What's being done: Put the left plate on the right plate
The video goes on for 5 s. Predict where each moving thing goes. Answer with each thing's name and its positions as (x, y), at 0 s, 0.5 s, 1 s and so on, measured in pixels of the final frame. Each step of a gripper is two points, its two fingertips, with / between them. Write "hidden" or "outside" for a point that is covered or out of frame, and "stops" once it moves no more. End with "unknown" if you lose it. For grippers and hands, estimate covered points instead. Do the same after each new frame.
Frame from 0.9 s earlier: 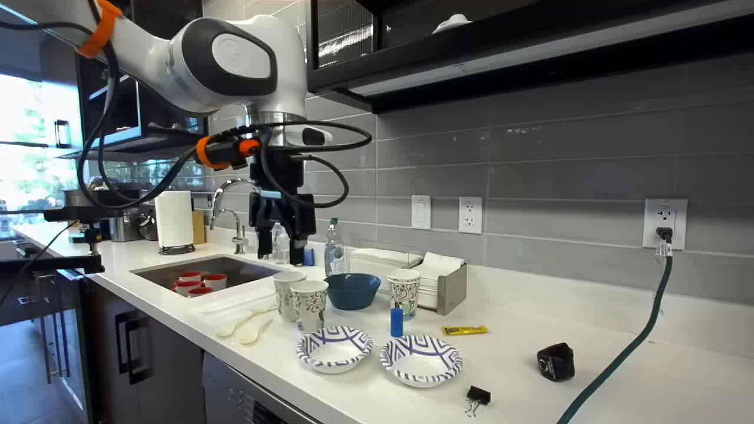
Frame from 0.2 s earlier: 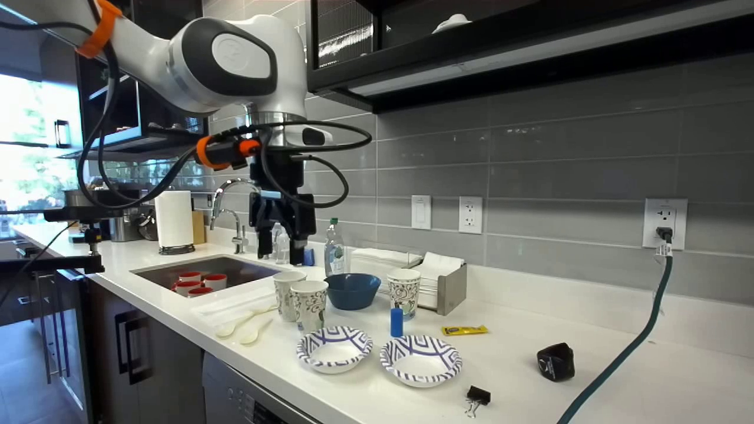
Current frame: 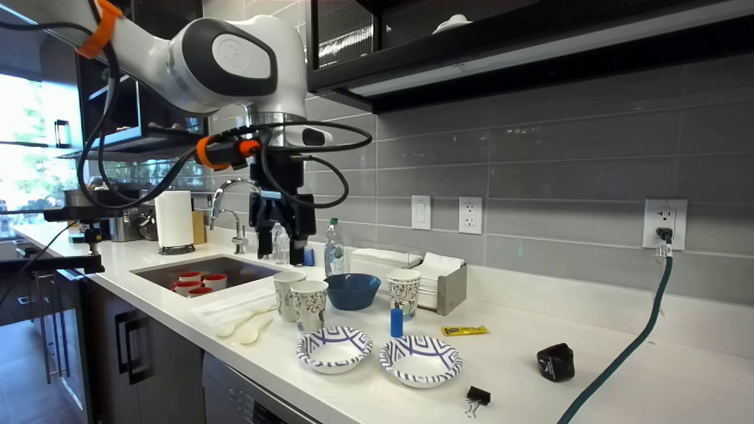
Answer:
blue and white patterned paper plate: (335, 350) (335, 350) (335, 350) (335, 350) (335, 350) (335, 350) (335, 350) (335, 351) (328, 350) (319, 344) (312, 339)
gripper: (298, 263)/(269, 255) (298, 263)/(269, 255) (300, 295)/(275, 278) (323, 341)/(300, 317) (337, 361)/(315, 336) (339, 375)/(317, 349) (354, 372)/(337, 352) (356, 372)/(350, 365) (350, 364)/(349, 362) (334, 356)/(333, 354) (331, 348)/(329, 346)

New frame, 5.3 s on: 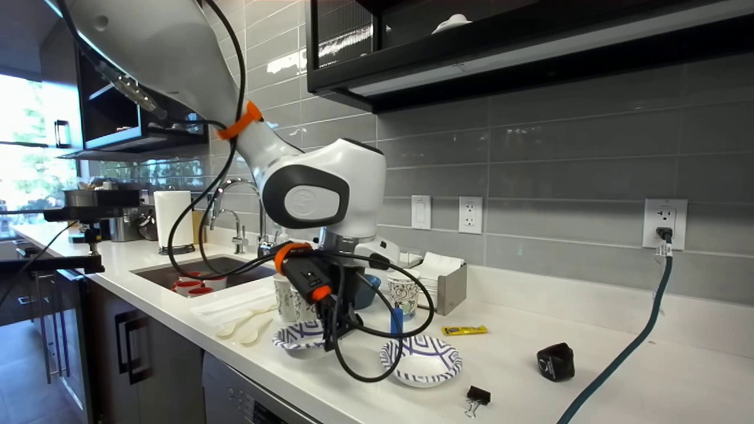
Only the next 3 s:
blue and white patterned paper plate: (310, 338) (348, 315) (389, 315) (410, 335) (416, 347) (418, 352) (419, 356)
gripper: (330, 349)/(329, 347) (365, 322)/(364, 320) (410, 323)/(408, 321) (426, 348)/(425, 345) (431, 359)/(430, 356) (438, 364)/(431, 349) (451, 346)/(434, 313)

